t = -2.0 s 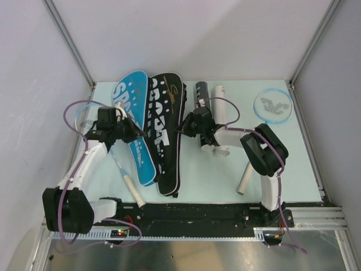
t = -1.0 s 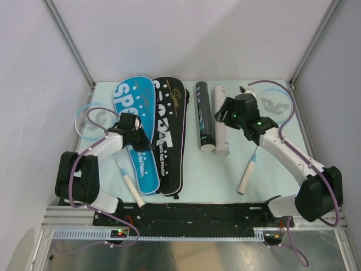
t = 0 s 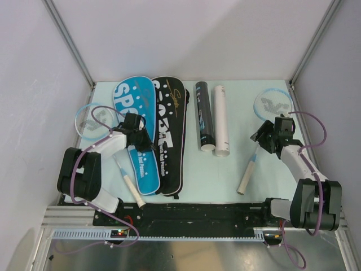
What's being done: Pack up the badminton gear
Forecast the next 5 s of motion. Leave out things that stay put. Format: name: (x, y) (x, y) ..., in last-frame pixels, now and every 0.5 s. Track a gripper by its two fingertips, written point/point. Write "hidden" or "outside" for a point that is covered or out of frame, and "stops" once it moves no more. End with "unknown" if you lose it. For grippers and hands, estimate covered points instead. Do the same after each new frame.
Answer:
blue racket bag: (139, 129) (139, 129) (139, 128) (139, 128) (141, 129) (142, 129) (142, 131) (142, 132) (143, 133) (144, 134) (146, 136)
light blue badminton racket: (264, 133) (264, 133) (264, 133) (264, 133) (264, 133) (266, 133) (249, 122) (213, 123) (195, 149) (187, 157) (180, 156)
robot's left gripper: (154, 149)/(155, 149) (154, 149)/(155, 148) (154, 147)/(155, 146) (155, 143)/(155, 143) (156, 143)/(156, 143) (156, 141)/(156, 141) (155, 143)/(155, 143) (156, 146)/(156, 146) (155, 145)/(155, 145) (158, 147)/(158, 147) (161, 150)/(161, 150)
robot's right gripper: (252, 137)/(261, 144) (251, 140)/(260, 147) (251, 139)/(260, 146) (254, 141)/(262, 148) (255, 142)/(262, 148) (259, 143)/(259, 143) (258, 129)/(258, 129) (209, 138)/(209, 138) (198, 160)/(198, 160) (192, 169)/(192, 169) (185, 167)/(185, 167)

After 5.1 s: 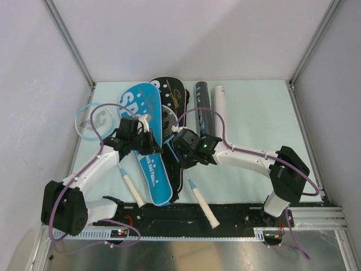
blue racket bag: (146, 136) (148, 134) (148, 133) (148, 134) (148, 134) (148, 134) (148, 135) (148, 134) (149, 131) (151, 130) (152, 131)
light blue badminton racket: (178, 155) (168, 145) (162, 140) (160, 137) (161, 137) (161, 137) (160, 135) (158, 130) stops
robot's right gripper: (181, 166)/(181, 166) (171, 150)/(171, 150) (165, 148)/(165, 148) (161, 140)/(165, 140) (171, 149)/(178, 148) (175, 171)/(182, 168) (175, 174)/(178, 173) (164, 165)/(168, 164) (159, 162)/(162, 162) (156, 157)/(163, 158) (159, 159)/(166, 160)

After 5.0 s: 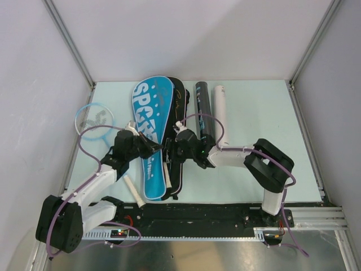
light blue badminton racket: (109, 149) (109, 149) (109, 149) (109, 149) (109, 149) (109, 149) (110, 149) (111, 147) (118, 142) (128, 141) (133, 141)
robot's left gripper: (162, 146)/(162, 146) (163, 148)/(163, 148) (161, 147)/(161, 147) (154, 148)/(159, 144) (121, 148)/(126, 143) (115, 161)/(118, 157) (114, 161)/(116, 159) (116, 156)/(116, 156) (119, 150)/(119, 150) (136, 153)/(136, 153) (138, 151)/(138, 151)
robot's right gripper: (159, 160)/(167, 160) (162, 168)/(165, 168) (159, 166)/(162, 166) (164, 161)/(172, 160) (175, 156)/(183, 156) (179, 155)/(186, 154) (181, 153)/(189, 153) (179, 154)/(187, 153) (165, 164)/(174, 162) (147, 167)/(156, 166) (144, 172)/(152, 171)

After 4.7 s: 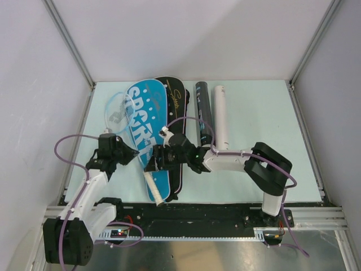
light blue badminton racket: (133, 142) (134, 141) (133, 141) (148, 134) (166, 128) (198, 120) (215, 121) (216, 126) (204, 137) (191, 148) (185, 154)
robot's left gripper: (137, 152)/(137, 152) (139, 152)/(139, 152) (140, 152)/(140, 152) (138, 153)/(145, 147) (138, 147)/(145, 142) (148, 139)/(158, 135) (160, 133)/(171, 132) (161, 137)/(167, 137) (164, 134)/(164, 134) stops
robot's right gripper: (145, 170)/(154, 169) (144, 174)/(150, 173) (144, 174)/(148, 174) (150, 172)/(153, 172) (171, 157)/(173, 157) (200, 152)/(203, 153) (212, 163)/(215, 163) (213, 164)/(216, 165) (204, 174)/(207, 174) (197, 185)/(199, 185) (192, 190)/(194, 191)

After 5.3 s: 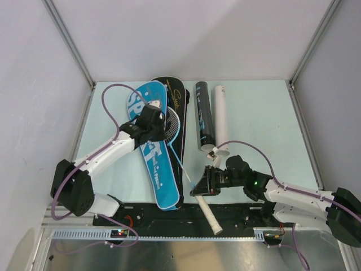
blue racket bag: (154, 138) (156, 139) (158, 140) (157, 139) (156, 138) (157, 136) (158, 141) (158, 145) stops
light blue badminton racket: (180, 159) (172, 147) (166, 137) (164, 138) (162, 137) hidden hidden hidden hidden hidden hidden
robot's left gripper: (165, 135)/(165, 135) (170, 142)/(170, 142) (168, 141)/(168, 141) (165, 141)/(165, 141) (164, 140)/(164, 140) (163, 140)/(163, 140) (165, 143)/(165, 143) (162, 149)/(167, 144) (155, 149)/(161, 145) (155, 152)/(160, 148) (154, 153)/(160, 149)
robot's right gripper: (190, 193)/(192, 194) (180, 172)/(182, 173) (172, 163)/(175, 163) (166, 165)/(169, 165) (162, 165)/(165, 165) (157, 165)/(161, 165) (167, 159)/(178, 157) (177, 152)/(187, 152) (174, 151)/(184, 152) (170, 151)/(177, 152) (171, 151)/(171, 151)

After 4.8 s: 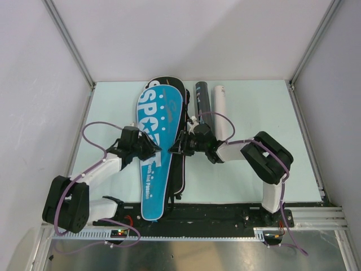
blue racket bag: (158, 145) (160, 145) (182, 134) (181, 139) (171, 156) (176, 151) (174, 152) (176, 154) (177, 155) (178, 157) (179, 158)
robot's left gripper: (155, 153)/(160, 149) (146, 141)/(151, 136) (119, 117)/(124, 110) (108, 116)/(113, 107) (108, 115)/(113, 104) (103, 123)/(109, 112) (105, 129)/(112, 117) (111, 131)/(115, 123) (115, 127)/(115, 126) (117, 129)/(117, 128) (117, 130)/(117, 129)
robot's right gripper: (169, 151)/(173, 152) (172, 149)/(172, 149) (181, 131)/(181, 131) (172, 155)/(172, 155) (173, 167)/(173, 167) (181, 158)/(181, 158) (182, 164)/(182, 164) (184, 164)/(184, 164) (165, 162)/(169, 157) (137, 149)/(142, 144) (128, 156)/(134, 152)

